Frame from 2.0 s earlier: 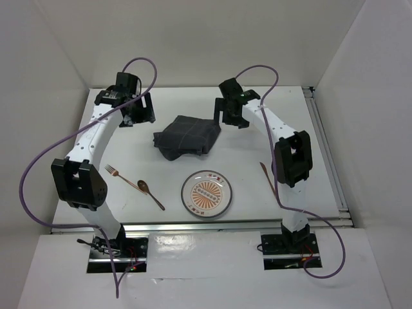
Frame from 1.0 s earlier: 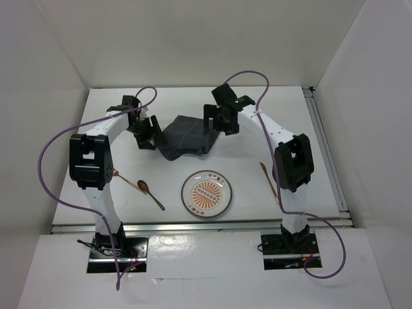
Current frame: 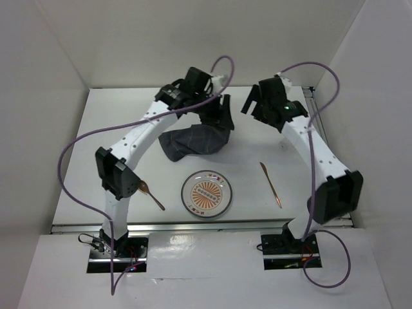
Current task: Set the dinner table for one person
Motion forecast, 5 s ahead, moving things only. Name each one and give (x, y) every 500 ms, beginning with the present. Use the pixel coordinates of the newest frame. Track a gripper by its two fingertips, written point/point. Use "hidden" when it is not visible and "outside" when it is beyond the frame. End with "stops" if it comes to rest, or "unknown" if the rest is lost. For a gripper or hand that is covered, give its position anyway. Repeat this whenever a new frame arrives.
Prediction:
dark checked cloth placemat: (195, 140) (210, 142) (211, 143) (211, 143) (212, 143) (211, 140) (204, 120) (195, 125) (198, 137) (199, 142) (199, 142)
robot's left gripper: (222, 126)/(233, 127) (165, 114)/(174, 111) (156, 135)/(171, 128) (157, 140)/(169, 135) (165, 139)/(165, 139) (165, 132)/(165, 132) (153, 90)/(153, 90) (120, 124)/(132, 111) (132, 125)/(135, 123) (141, 173)/(152, 165) (144, 177)/(153, 171)
robot's right gripper: (246, 110)/(266, 119) (246, 128)/(266, 136) (231, 142)/(251, 143) (242, 132)/(260, 138) (245, 135)/(261, 143) (251, 142)/(251, 142) (251, 94)/(251, 94) (238, 123)/(254, 129) (250, 130)/(253, 131) (243, 163)/(256, 171) (244, 165)/(255, 174)

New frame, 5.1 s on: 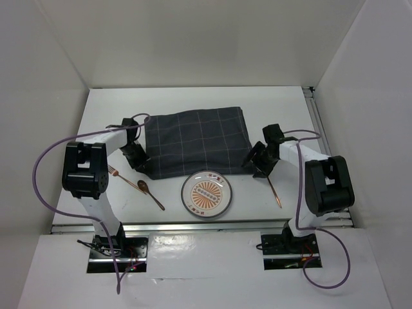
dark checked cloth placemat: (199, 142) (196, 128) (195, 116) (200, 138) (200, 137) (200, 135) stops
plate with orange sunburst: (207, 194) (207, 194) (207, 194) (207, 194) (207, 194) (207, 194) (207, 194) (207, 194) (206, 193) (204, 179) (205, 129)
robot's left gripper: (148, 173)/(150, 173) (151, 142)/(151, 142) (139, 107)/(139, 107) (136, 150)/(145, 143) (157, 145)/(157, 145) (164, 139)/(164, 139) (158, 130)/(161, 129) (148, 119)/(152, 117) (149, 124)/(153, 123) (148, 122)/(152, 121) (147, 119)/(151, 117)
robot's right gripper: (243, 166)/(254, 176) (244, 151)/(244, 151) (244, 111)/(244, 111) (242, 147)/(256, 157) (243, 141)/(243, 141) (242, 141)/(242, 141) (237, 124)/(250, 131) (225, 195)/(242, 199) (219, 195)/(227, 197) (224, 179)/(225, 179) (222, 124)/(223, 124)

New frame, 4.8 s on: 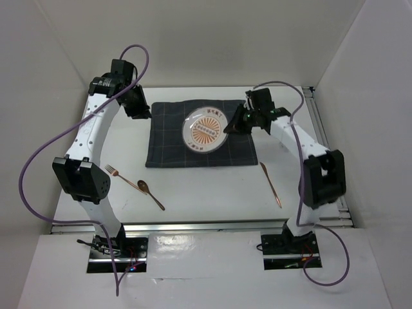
brown wooden spoon: (150, 194) (150, 194) (150, 194) (150, 194) (150, 194) (157, 185) (182, 155) (206, 137) (229, 135) stops
robot's left gripper: (148, 117)/(151, 116) (147, 123)/(151, 121) (147, 123)/(151, 122) (148, 163)/(152, 162) (149, 195)/(158, 188) (152, 199)/(158, 194) (162, 176)/(162, 176) (225, 129)/(225, 129) (232, 137)/(232, 137) (230, 141)/(235, 140) (228, 136)/(238, 135)
robot's right gripper: (225, 131)/(226, 132) (219, 131)/(220, 132) (224, 123)/(239, 132) (242, 142)/(258, 147) (241, 152)/(257, 156) (242, 150)/(258, 155) (246, 144)/(263, 149) (265, 121)/(282, 130) (271, 129)/(288, 137) (265, 165)/(282, 174) (262, 177)/(277, 185)

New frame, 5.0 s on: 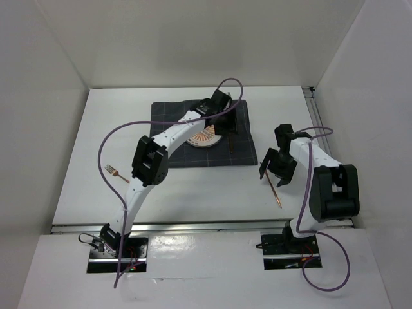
copper knife: (270, 184) (270, 184) (268, 184) (262, 162) (244, 143) (238, 137) stops
copper fork: (125, 180) (125, 180) (125, 180) (125, 180) (125, 180) (125, 180) (125, 179) (136, 149) (166, 132) (165, 136) (165, 136)
robot's left gripper: (229, 135)/(239, 133) (235, 123)/(246, 123) (221, 123)/(231, 122) (159, 139)/(168, 135) (128, 168)/(143, 158) (115, 183)/(129, 169) (125, 182)/(128, 178) (138, 134)/(138, 134) (167, 131)/(167, 131) (159, 137)/(175, 136) (156, 123)/(174, 121)
robot's right gripper: (262, 178)/(277, 185) (264, 181)/(274, 185) (269, 183)/(269, 183) (262, 151)/(262, 151) (239, 135)/(239, 135) (234, 130)/(246, 131) (237, 120)/(252, 122) (258, 122)/(275, 128) (276, 117)/(293, 126) (285, 121)/(303, 130) (282, 136)/(297, 144)

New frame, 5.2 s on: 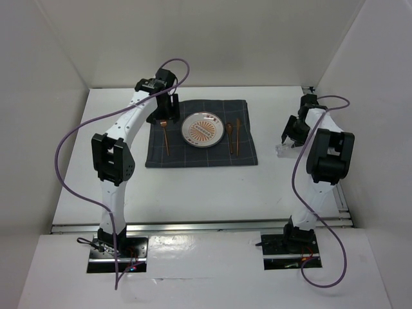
clear drinking glass: (288, 150) (285, 150) (280, 149) (278, 145) (276, 141) (272, 138) (269, 137) (267, 136) (266, 139) (268, 139) (262, 127)
robot's right gripper: (283, 142)/(292, 146) (283, 132)/(298, 140) (277, 142)/(290, 148) (275, 142)/(286, 147) (276, 139)/(291, 147) (271, 131)/(286, 139) (262, 132)/(277, 137) (264, 121)/(281, 126) (257, 129)/(269, 132) (264, 136)/(265, 137) (260, 118)/(261, 118)

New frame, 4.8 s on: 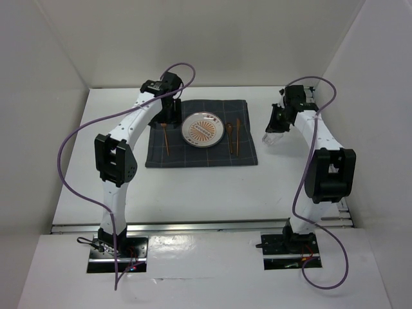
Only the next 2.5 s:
clear drinking glass: (273, 136) (244, 112) (236, 108) stops
robot's left gripper: (156, 127)/(174, 127) (155, 130)/(174, 129) (151, 134)/(170, 132) (151, 135)/(170, 133) (152, 135)/(171, 133) (156, 128)/(176, 127)
robot's right gripper: (267, 130)/(268, 131) (234, 96)/(235, 96) (232, 103)/(233, 103) (224, 103)/(236, 104) (223, 91)/(242, 95) (263, 137)/(285, 145)

